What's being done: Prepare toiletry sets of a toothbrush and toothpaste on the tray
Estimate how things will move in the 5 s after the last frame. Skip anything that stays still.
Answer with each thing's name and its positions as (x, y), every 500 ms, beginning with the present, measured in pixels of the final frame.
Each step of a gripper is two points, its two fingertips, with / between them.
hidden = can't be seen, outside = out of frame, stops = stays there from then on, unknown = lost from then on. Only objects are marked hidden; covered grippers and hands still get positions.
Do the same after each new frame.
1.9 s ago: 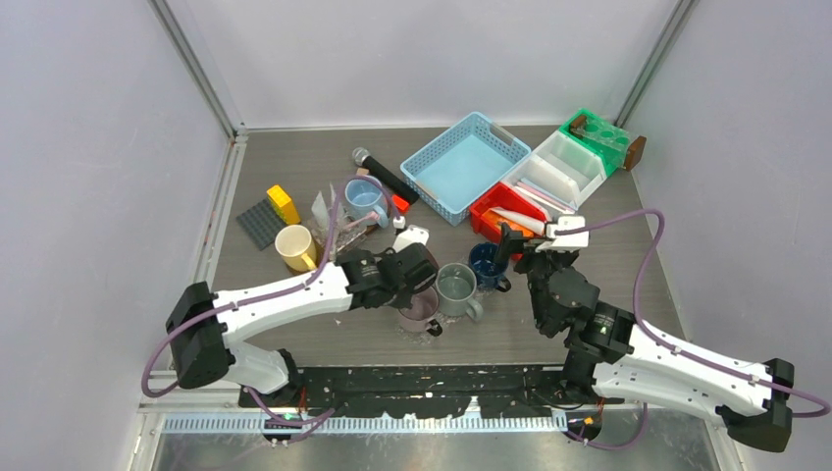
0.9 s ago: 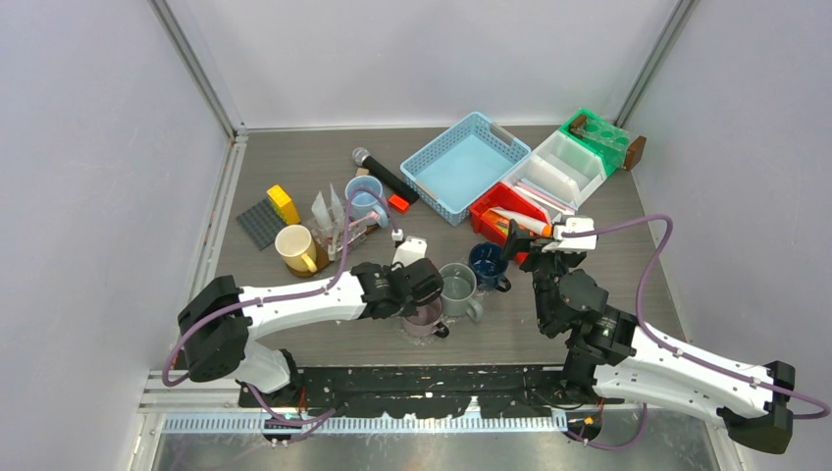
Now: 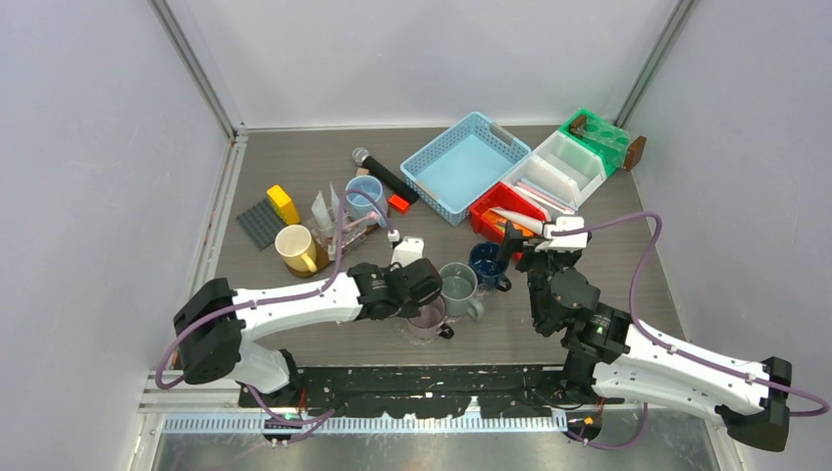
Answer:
clear holder with wooden ends: (606, 139) (606, 139) (606, 139) (606, 139) (606, 139) (606, 139) (606, 139) (606, 139) (606, 139) (608, 140) (610, 123)
robot's left gripper: (405, 303)/(411, 304) (385, 293)/(420, 298) (332, 233)/(374, 232) (284, 203)/(330, 204) (252, 208)/(301, 207) stops
robot's right gripper: (509, 221)/(552, 222) (504, 219)/(551, 219) (521, 186)/(564, 194) (584, 143)/(619, 162) (638, 140)/(662, 156) (629, 137)/(650, 150) (630, 139)/(644, 147) (626, 145)/(643, 156) (628, 146)/(640, 154) (633, 145)/(645, 153) (640, 125)/(654, 133)

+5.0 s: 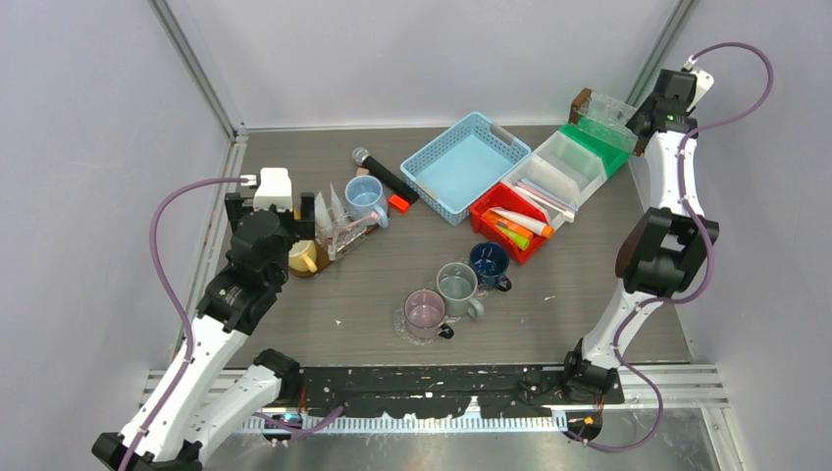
clear holder with wooden ends: (610, 122) (535, 130) (462, 195) (444, 222) (430, 246) (424, 258) stops
robot's left gripper: (252, 205)/(300, 205) (250, 206)/(298, 203) (242, 210)/(292, 206) (238, 223)/(287, 218) stops
robot's right gripper: (640, 125)/(654, 133) (569, 126)/(585, 130) (489, 180)/(503, 177) (450, 218)/(462, 212) (448, 235)/(460, 229) (444, 239)/(455, 233) (442, 236)/(463, 225) (424, 227)/(449, 215) (419, 255)/(446, 241) (413, 261)/(439, 247) (416, 262)/(437, 248)

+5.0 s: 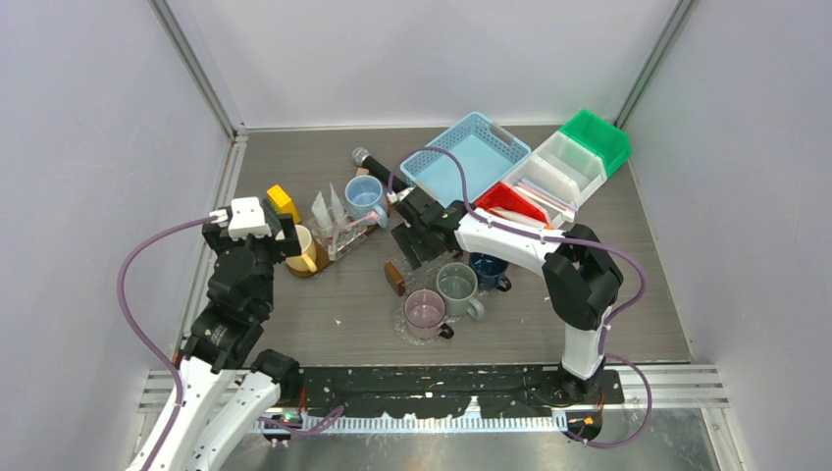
white toothpaste tube with orange cap: (523, 221) (523, 221) (523, 221) (523, 221) (523, 221) (523, 221) (523, 221) (523, 221) (521, 221) (516, 206) (506, 179)
robot's left gripper: (238, 223)/(286, 217) (238, 223)/(286, 217) (238, 223)/(286, 217) (239, 223)/(286, 217) (241, 222)/(288, 217) (243, 222)/(290, 218) (245, 222)/(292, 218) (246, 221)/(293, 218) (247, 221)/(294, 218) (278, 214)/(322, 215) (329, 204)/(364, 205)
robot's right gripper: (415, 262)/(437, 248) (418, 264)/(437, 250) (418, 265)/(441, 247) (419, 242)/(447, 223) (499, 215)/(535, 216) (538, 213)/(561, 233) (551, 217)/(558, 239) (550, 217)/(553, 235) (546, 224)/(549, 237) (548, 216)/(548, 224) (538, 188)/(537, 196)

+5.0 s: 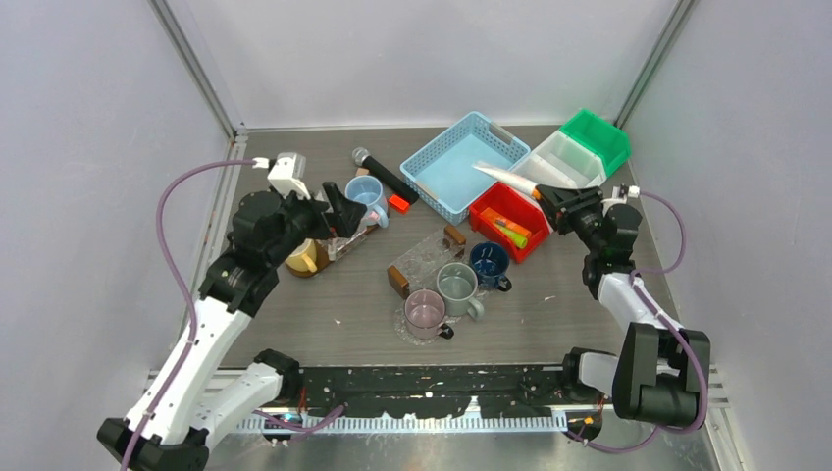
white toothpaste tube with orange cap: (507, 180) (469, 175) (454, 172) (447, 187) (445, 193) (443, 195) (428, 190) (417, 208) (430, 221) (439, 226) (442, 231)
robot's left gripper: (328, 204)/(364, 205) (375, 197)/(400, 189) (414, 191)/(431, 177) (414, 178)/(425, 163) (414, 194)/(425, 179) (419, 188)/(419, 187) (401, 179)/(402, 178) (403, 194)/(403, 194) (429, 210)/(430, 210) (439, 210)/(439, 211) (441, 215)/(442, 215)
robot's right gripper: (538, 188)/(537, 196) (507, 177)/(506, 182) (496, 181)/(494, 184) (489, 190)/(488, 192) (491, 188)/(489, 190) (490, 194)/(489, 196) (473, 210)/(478, 215) (496, 208)/(524, 220) (544, 212)/(578, 225) (552, 220)/(587, 235) (552, 222)/(588, 237)

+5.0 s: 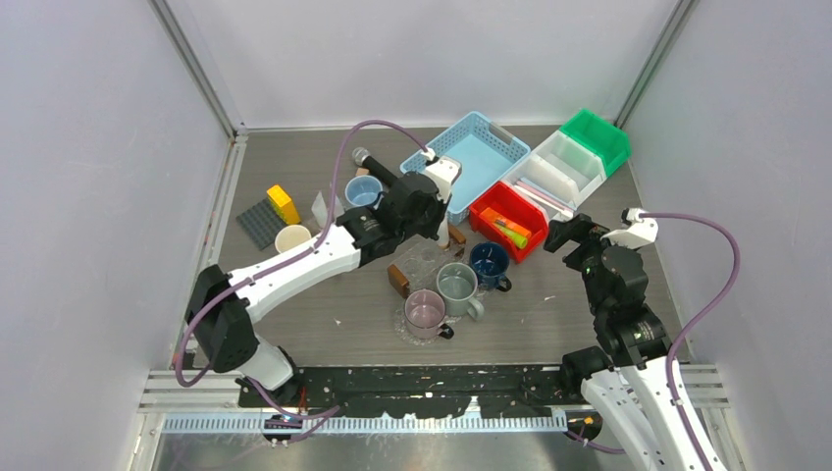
green plastic bin: (597, 142) (597, 142) (597, 142) (597, 142) (597, 142) (597, 142) (597, 142) (598, 143) (608, 151) (615, 157) (615, 157)
robot's left gripper: (441, 215)/(442, 215) (443, 223)/(444, 224) (436, 221)/(451, 231) (415, 205)/(451, 225) (343, 180)/(386, 194) (299, 196)/(345, 210) (297, 203)/(342, 217) stops
robot's right gripper: (552, 222)/(588, 237) (552, 222)/(588, 237) (549, 222)/(585, 237) (535, 223)/(570, 237) (521, 228)/(552, 243) (505, 209)/(530, 216) (515, 230)/(531, 230) (512, 232)/(530, 230) (524, 233)/(524, 233) (529, 226)/(530, 226) (522, 239)/(536, 236)

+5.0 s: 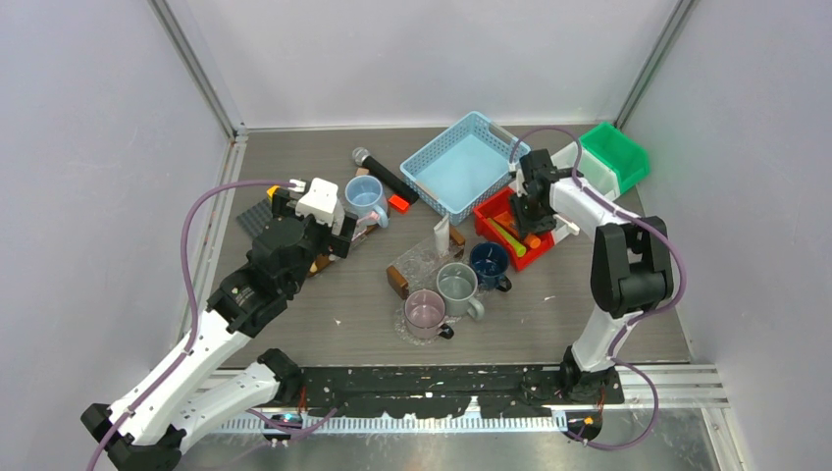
orange toothpaste tube: (519, 228) (518, 227) (505, 190) (476, 187) (462, 194) (463, 195) (444, 198) (421, 218) (422, 230) (428, 236) (427, 239)
robot's left gripper: (302, 203)/(347, 219) (307, 204)/(351, 219) (337, 188)/(379, 203) (395, 189)/(428, 199) (432, 185)/(457, 188) (455, 182)/(455, 182) (434, 179)/(435, 179) (407, 192)/(408, 192) (418, 218)/(419, 219) (429, 219)/(430, 219) (426, 225)/(427, 226)
robot's right gripper: (522, 239)/(536, 235) (523, 240)/(534, 236) (519, 211)/(532, 207) (487, 217)/(498, 212) (469, 223)/(479, 218) (466, 227)/(476, 221) (455, 227)/(468, 217) (472, 229)/(499, 215) (493, 222)/(526, 212) stops

